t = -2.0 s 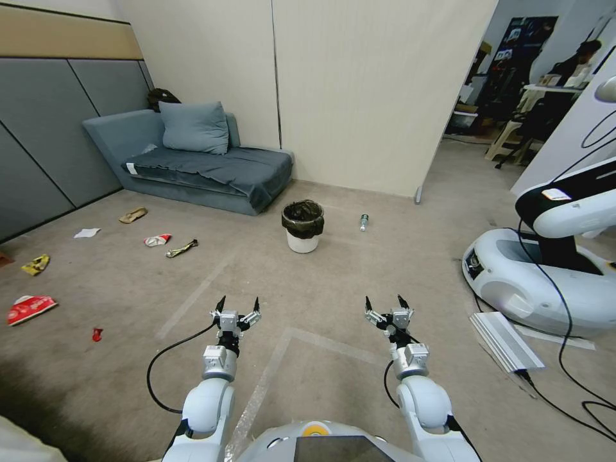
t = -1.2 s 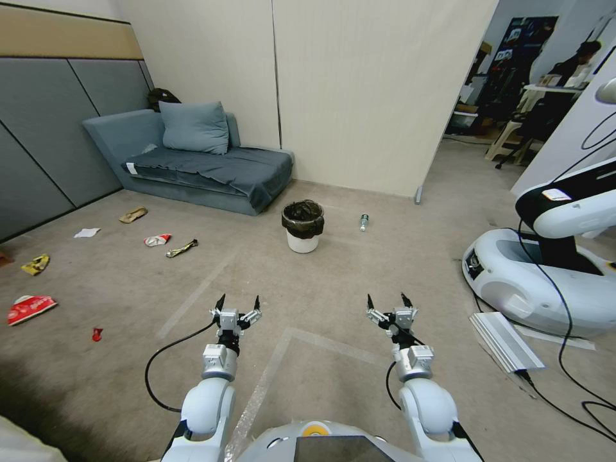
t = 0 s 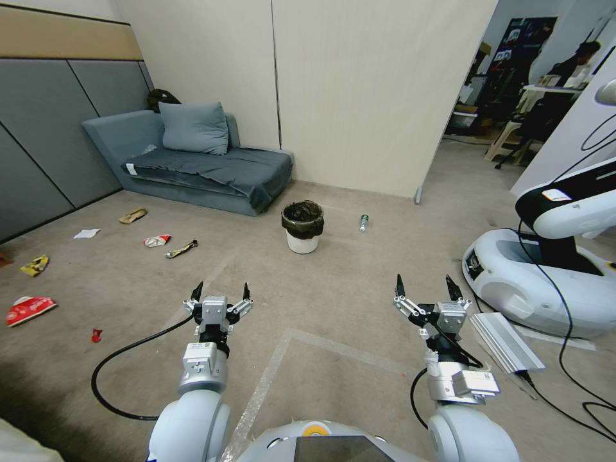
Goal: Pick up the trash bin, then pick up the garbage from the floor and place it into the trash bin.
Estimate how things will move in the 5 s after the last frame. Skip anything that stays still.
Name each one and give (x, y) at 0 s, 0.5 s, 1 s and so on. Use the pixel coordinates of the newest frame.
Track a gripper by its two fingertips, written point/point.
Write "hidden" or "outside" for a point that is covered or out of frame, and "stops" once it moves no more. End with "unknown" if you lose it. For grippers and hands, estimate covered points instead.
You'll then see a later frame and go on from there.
white trash bin with black liner: (303, 226) (303, 236) (304, 252) (305, 271) (304, 293) (305, 319) stops
clear plastic bottle with green label: (364, 222) (367, 229) (373, 243) (379, 257) (386, 274) (394, 293) stops
robot's left gripper: (204, 285)/(246, 285) (204, 285)/(246, 285) (207, 286)/(249, 286) (208, 286)/(249, 286) (208, 286)/(249, 286) (208, 286)/(249, 286) (208, 286)/(249, 286) (208, 286)/(249, 286) (208, 286)/(249, 286) (222, 287)/(261, 289) (258, 307)/(290, 310)

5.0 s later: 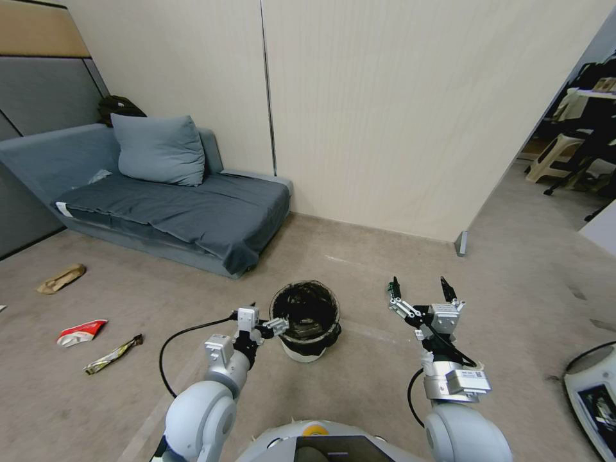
white trash bin with black liner: (305, 320) (305, 320) (304, 321) (303, 321) (303, 323) (306, 328) (304, 333) (293, 323) (278, 304) stops
robot's left gripper: (258, 307)/(290, 310) (260, 316)/(289, 317) (259, 318)/(287, 317) (263, 321)/(289, 319) (270, 327)/(285, 326) (278, 331)/(279, 331) (274, 334)/(275, 334) (252, 304)/(253, 304) (236, 292)/(236, 292) stops

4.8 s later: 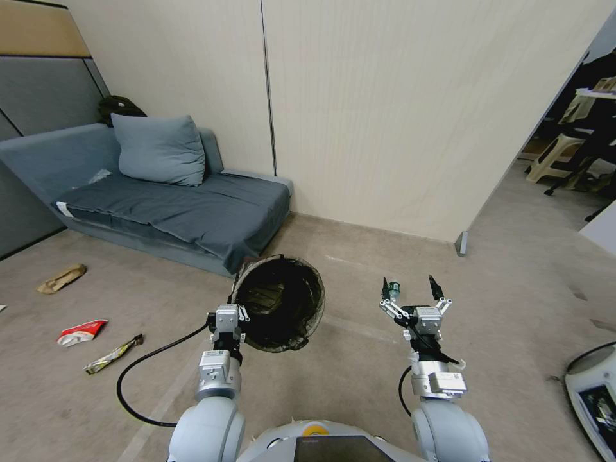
clear plastic bottle with green label: (395, 294) (395, 294) (396, 296) (399, 303) (401, 309) hidden hidden (405, 320) stops
robot's right gripper: (428, 278)/(384, 280) (431, 279)/(386, 280) (431, 278)/(386, 280) (431, 278)/(387, 280) (431, 279)/(387, 280) (430, 278)/(385, 280) (432, 273)/(387, 275) (437, 266)/(398, 262) (431, 285)/(397, 281) (425, 301)/(396, 297) (424, 312)/(397, 308)

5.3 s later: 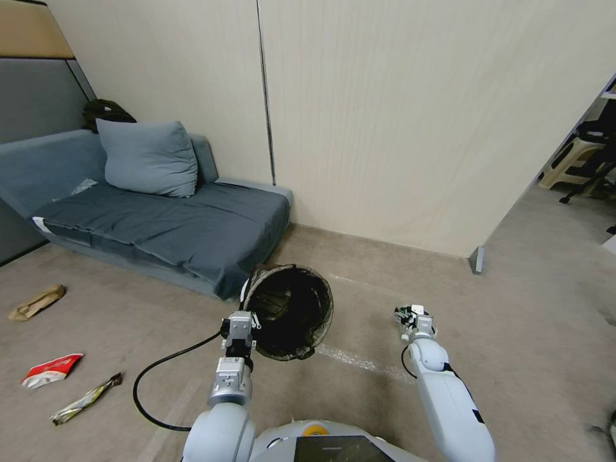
white trash bin with black liner: (287, 312) (287, 314) (286, 314) (288, 316) (291, 318) (293, 320) (296, 321) (300, 323) (306, 324) stops
clear plastic bottle with green label: (405, 320) (405, 320) (405, 320) (403, 319) (401, 317) (399, 316) (402, 290) (383, 248) (323, 269) (292, 305) (292, 307)
robot's left gripper: (249, 297)/(249, 297) (249, 298)/(249, 298) (249, 299)/(249, 299) (250, 302)/(250, 302) (254, 303)/(254, 303) (256, 304)/(256, 304) (260, 305)/(260, 305) (264, 307)/(265, 307) stops
robot's right gripper: (423, 312)/(397, 308) (421, 318)/(396, 313) (419, 325)/(395, 320) (410, 329)/(393, 325) (403, 326)/(397, 325) (402, 325)/(397, 324) (403, 298)/(398, 297) (377, 260)/(371, 261) (317, 294)/(311, 299) (299, 319)/(293, 326) (301, 318)/(293, 326)

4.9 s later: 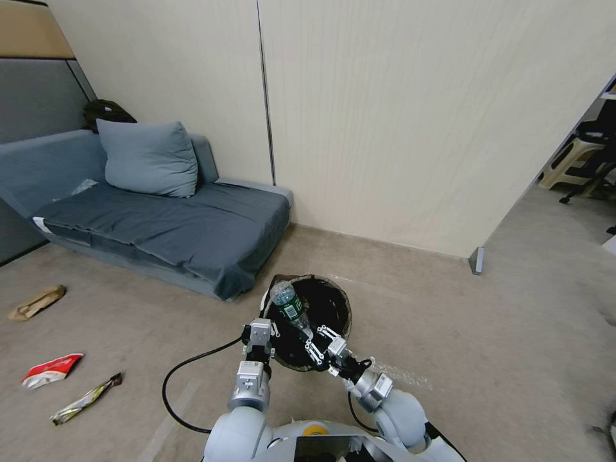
clear plastic bottle with green label: (292, 308) (296, 315) (300, 333) stops
robot's right gripper: (300, 319)/(294, 325) (309, 311)/(289, 332) (314, 304)/(287, 332) (336, 268)/(301, 293) (428, 270)/(385, 269) (427, 295)/(386, 291) (418, 298)/(377, 297) (414, 298)/(373, 297) (415, 296)/(374, 295) (414, 292)/(373, 292) (412, 291)/(372, 290)

